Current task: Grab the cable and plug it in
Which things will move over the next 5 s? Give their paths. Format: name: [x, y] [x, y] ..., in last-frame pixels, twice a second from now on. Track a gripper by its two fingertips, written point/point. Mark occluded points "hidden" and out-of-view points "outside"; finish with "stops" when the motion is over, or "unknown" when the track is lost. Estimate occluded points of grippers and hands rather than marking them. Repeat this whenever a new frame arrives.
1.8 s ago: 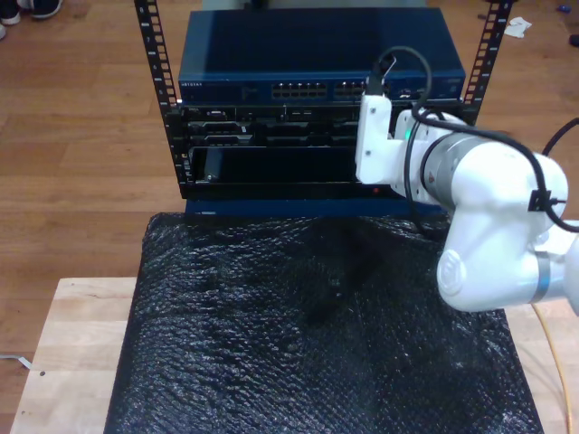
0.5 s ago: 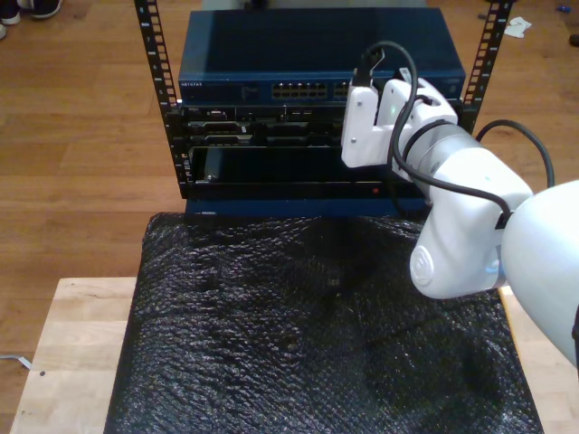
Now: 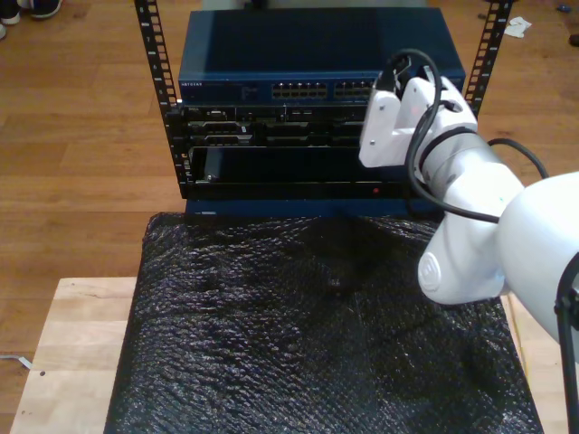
yellow ethernet cable: [479, 237] [479, 241] [479, 244] [479, 245] [482, 245] [481, 246] [475, 245] [470, 244] [468, 244] stops
robot's right gripper: [401, 85]/[403, 77] [401, 88]/[403, 80] [395, 100]/[397, 93] [393, 105]/[395, 99] [401, 106]/[403, 99] [399, 103]/[400, 97] [397, 102]/[399, 96] stops

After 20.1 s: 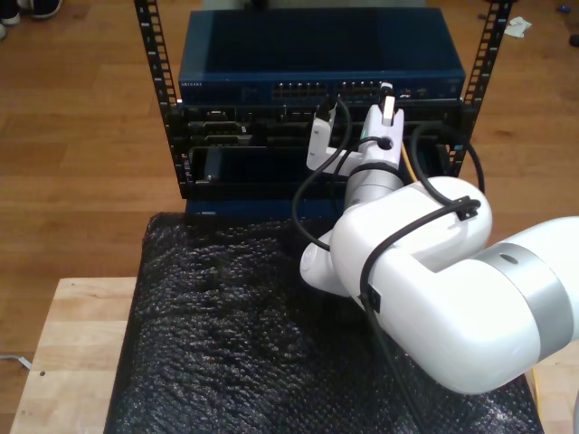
robot's right gripper: [387, 97]/[388, 92] [385, 94]/[386, 88] [387, 90]/[389, 84] [382, 97]/[385, 84] [390, 113]/[393, 99] [390, 102]/[394, 91] [392, 97]/[393, 93] [392, 97]/[393, 94] [389, 103]/[394, 86] [393, 127]/[398, 102] [458, 121]/[462, 77]

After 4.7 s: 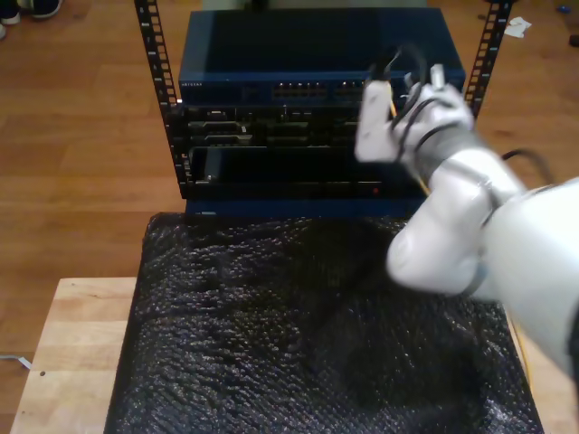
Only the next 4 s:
robot's right gripper: [415, 113]/[421, 82] [512, 134]/[512, 86] outside outside outside outside outside outside outside

